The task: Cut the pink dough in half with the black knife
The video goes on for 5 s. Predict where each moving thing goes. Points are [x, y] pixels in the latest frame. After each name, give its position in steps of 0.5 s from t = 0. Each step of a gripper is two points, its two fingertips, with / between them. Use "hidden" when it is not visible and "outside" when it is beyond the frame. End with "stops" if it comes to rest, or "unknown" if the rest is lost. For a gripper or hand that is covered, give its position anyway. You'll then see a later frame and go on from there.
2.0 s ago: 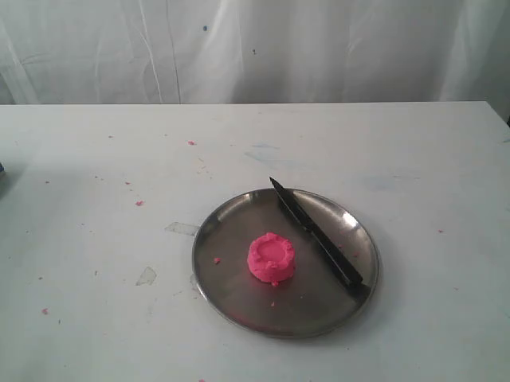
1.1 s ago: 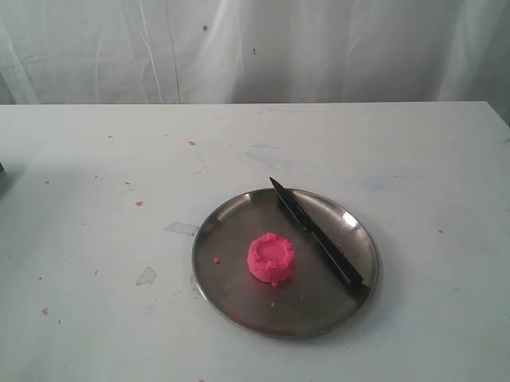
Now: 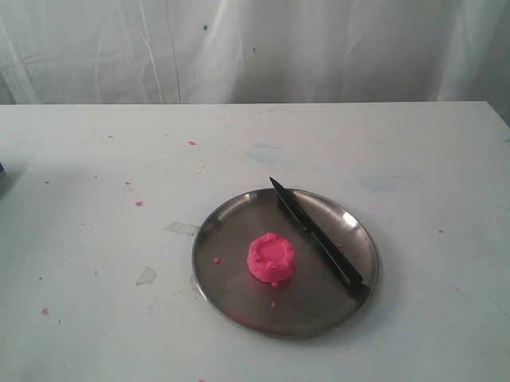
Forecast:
black knife: [318, 235] [318, 235] [318, 235] [318, 235] [318, 235] [318, 235] [319, 225] [337, 251] [340, 263] [343, 273] [343, 273]
robot's right gripper: outside outside [466, 178]/[466, 178] [338, 243]/[359, 232] [328, 258]/[352, 248] [327, 271]/[350, 261] [329, 259]/[345, 252] [363, 295]/[380, 286] [367, 311]/[386, 301] [349, 260]/[370, 250] [473, 251]/[500, 252]

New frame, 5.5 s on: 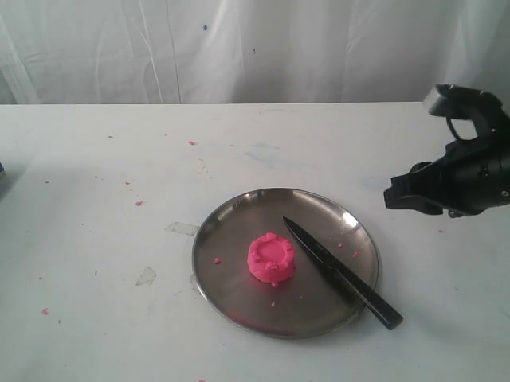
black knife: [343, 273] [343, 273] [343, 273] [341, 272] [341, 272] [341, 272] [346, 271] [341, 267] [323, 258] [305, 242] [324, 255]
robot's right gripper: [384, 200]/[403, 200] [360, 242]/[377, 245] [364, 297]/[382, 302] [371, 302]/[392, 306] [359, 310]/[380, 317] [362, 312]/[374, 317] [361, 311]/[372, 315] [362, 307]/[373, 310] [344, 292]/[353, 296] [332, 253]/[340, 257] [339, 268]/[347, 271]

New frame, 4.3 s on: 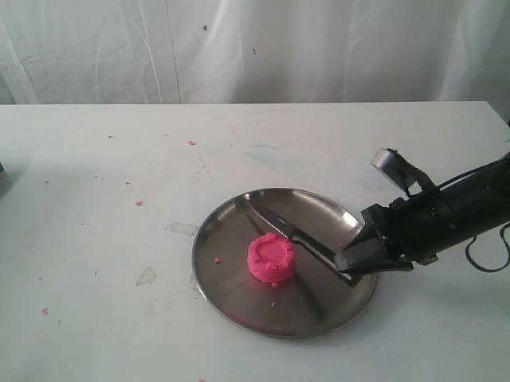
black knife: [303, 241] [308, 244] [348, 272] [349, 275] [349, 275] [349, 275] [347, 266] [346, 255] [347, 253] [344, 226] [344, 212]
robot's right gripper: [332, 264]/[341, 269] [340, 264]/[348, 267] [369, 312]/[379, 315] [366, 316]/[379, 320] [362, 314]/[380, 320] [359, 318]/[377, 325] [361, 318]/[374, 323] [365, 283]/[376, 286] [366, 296]/[378, 299] [367, 257]/[378, 258] [375, 253]/[387, 245]

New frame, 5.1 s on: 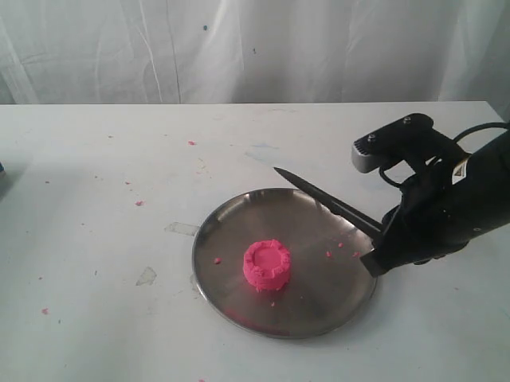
black knife: [344, 211] [332, 203] [315, 219] [306, 204] [311, 234] [303, 259] [298, 272] [299, 269] [293, 276] stops
robot's left gripper: outside [107, 216]/[109, 218] [202, 247]/[204, 249] [238, 288]/[239, 290] [245, 277]/[246, 279] [235, 232]/[237, 233] [235, 232]/[237, 233] [235, 232]/[237, 233] [233, 224]/[234, 226] [247, 209]/[248, 210] [248, 222]/[249, 223]
robot's right gripper: [376, 250]/[389, 241] [365, 245]/[378, 234] [345, 258]/[358, 249] [329, 236]/[342, 227] [340, 256]/[352, 246] [354, 288]/[367, 276] [330, 311]/[340, 298] [329, 304]/[340, 292] [333, 323]/[343, 310] stops

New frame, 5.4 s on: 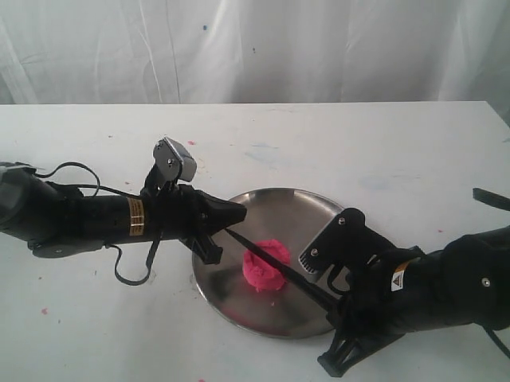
black knife: [292, 276] [292, 277] [292, 278] [292, 279] [292, 280] [292, 281] [291, 282] [291, 282] [290, 284] stops
robot's left gripper: [245, 212]/[246, 214] [245, 225]/[246, 227] [243, 227]/[244, 228] [243, 228]/[244, 230] [243, 230]/[244, 231] [240, 231]/[241, 232] [239, 233]/[240, 234] [239, 235]/[240, 236] stops

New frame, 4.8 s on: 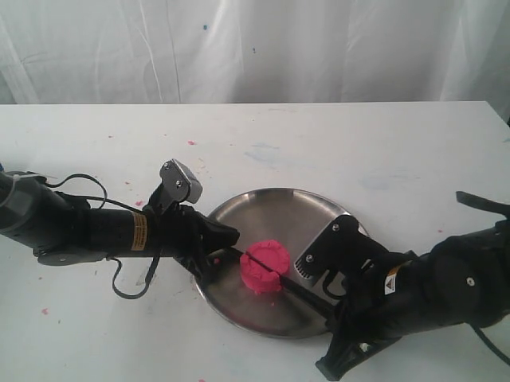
black knife: [289, 286] [288, 286] [287, 285] [286, 281] [283, 284] [280, 286] [275, 287] [288, 280] [295, 256] [292, 222] [322, 179]
robot's left gripper: [237, 237]/[239, 238] [237, 237]/[239, 238] [237, 237]/[239, 238] [247, 209]/[248, 210] [233, 128]/[234, 131] [65, 196]/[67, 200] [43, 211]/[45, 215] stops
robot's right gripper: [334, 330]/[344, 317] [332, 334]/[342, 322] [332, 335]/[342, 322] [329, 330]/[339, 319] [325, 330]/[336, 319] [320, 335]/[331, 324] [314, 337]/[326, 327] [317, 331]/[329, 320] [334, 319]/[346, 309] [323, 272]/[336, 263] [356, 224]/[369, 213]

